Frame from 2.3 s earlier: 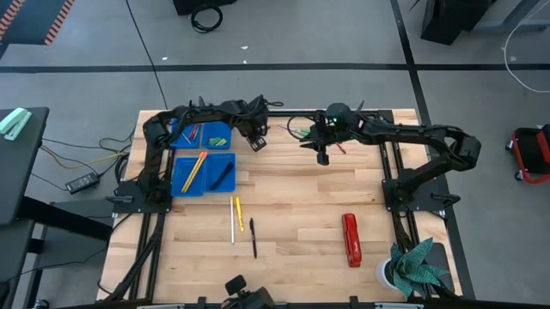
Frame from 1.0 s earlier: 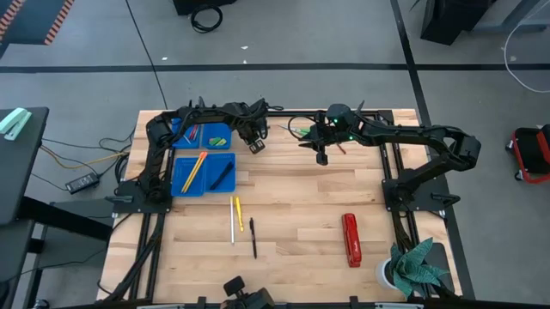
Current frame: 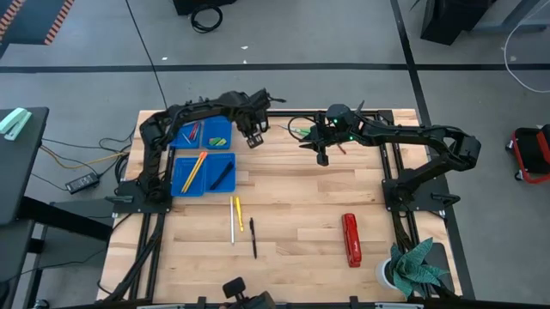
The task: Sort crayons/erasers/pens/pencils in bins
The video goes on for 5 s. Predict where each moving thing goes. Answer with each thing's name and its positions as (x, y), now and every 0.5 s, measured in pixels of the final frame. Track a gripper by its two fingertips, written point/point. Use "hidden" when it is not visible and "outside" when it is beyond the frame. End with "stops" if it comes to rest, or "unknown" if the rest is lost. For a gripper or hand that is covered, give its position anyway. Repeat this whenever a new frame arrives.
robot's left gripper: (251, 133)/(251, 133) (246, 139)/(248, 142) (251, 138)/(253, 142) (252, 141)/(253, 143) (252, 140)/(252, 141) (253, 141)/(254, 142) (250, 141)/(250, 143) (243, 131)/(244, 132) (257, 121)/(259, 126) (256, 125)/(257, 129) (254, 130)/(255, 132)

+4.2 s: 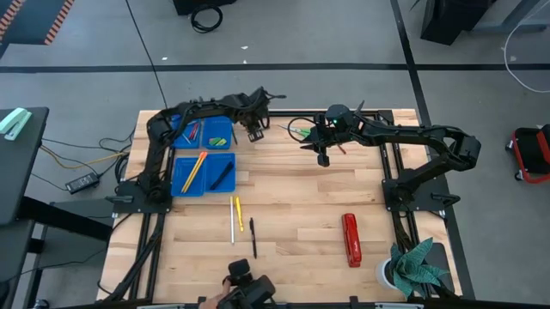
robot's left gripper: (254, 121)/(256, 126) (257, 130)/(258, 134) (256, 127)/(257, 128) (271, 132)/(271, 133) (273, 131)/(274, 131) (267, 126)/(267, 127) (267, 139)/(268, 140) (259, 141)/(260, 144) (245, 167)/(246, 172) (235, 195)/(234, 198) (240, 204)/(239, 206)

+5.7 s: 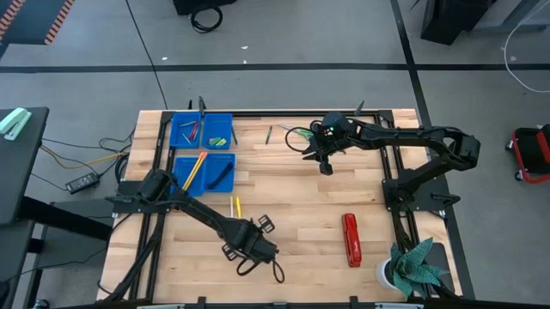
robot's left gripper: (255, 236)/(253, 237) (259, 234)/(252, 238) (255, 231)/(250, 234) (254, 232)/(251, 234) (260, 231)/(258, 232) (248, 209)/(246, 211) (229, 188)/(228, 190) (219, 170)/(220, 172) (219, 171)/(221, 173) stops

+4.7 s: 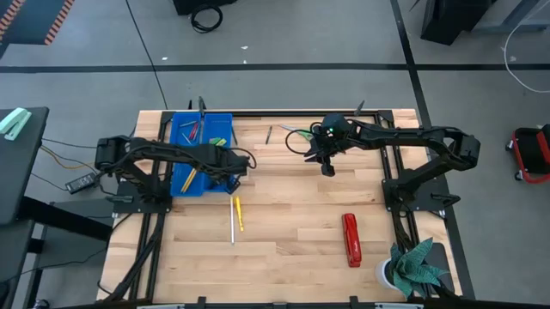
robot's left gripper: (219, 174)/(221, 175) (217, 174)/(221, 179) (235, 182)/(235, 189) (243, 204)/(239, 207) (244, 209)/(240, 211) (243, 213)/(239, 215) (244, 215)/(240, 217) (244, 215)/(241, 216) (249, 212)/(247, 213) (257, 210)/(254, 211) (251, 190)/(250, 192)
robot's right gripper: (305, 161)/(304, 157) (305, 161)/(304, 157) (305, 161)/(304, 157) (305, 162)/(304, 157) (307, 166)/(306, 162) (305, 174)/(304, 170) stops

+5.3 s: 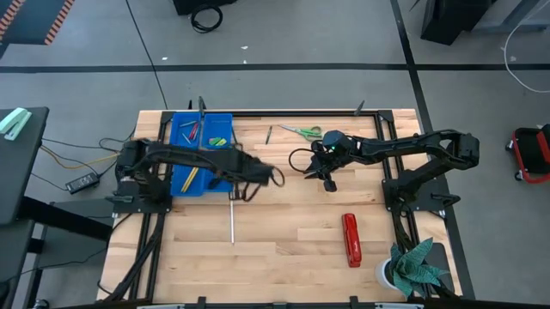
robot's left gripper: (238, 170)/(238, 172) (222, 161)/(224, 163) (222, 169)/(225, 172) (232, 175)/(236, 183) (241, 203)/(237, 207) (237, 213)/(234, 214) (233, 214)/(230, 215) (235, 215)/(232, 216) (235, 215)/(233, 215) (230, 220)/(228, 221) (227, 211)/(227, 212)

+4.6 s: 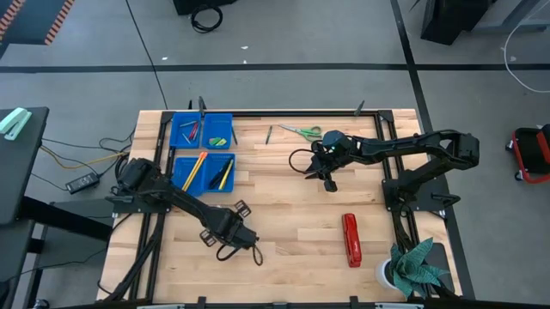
robot's left gripper: (230, 220)/(228, 221) (224, 204)/(224, 205) (220, 190)/(220, 191) (235, 207)/(234, 210) (244, 210)/(241, 217) (243, 213)/(240, 218) (242, 214)/(240, 217) (242, 213)/(240, 216) (245, 211)/(243, 214) (243, 214)/(243, 214) (245, 216)/(245, 216)

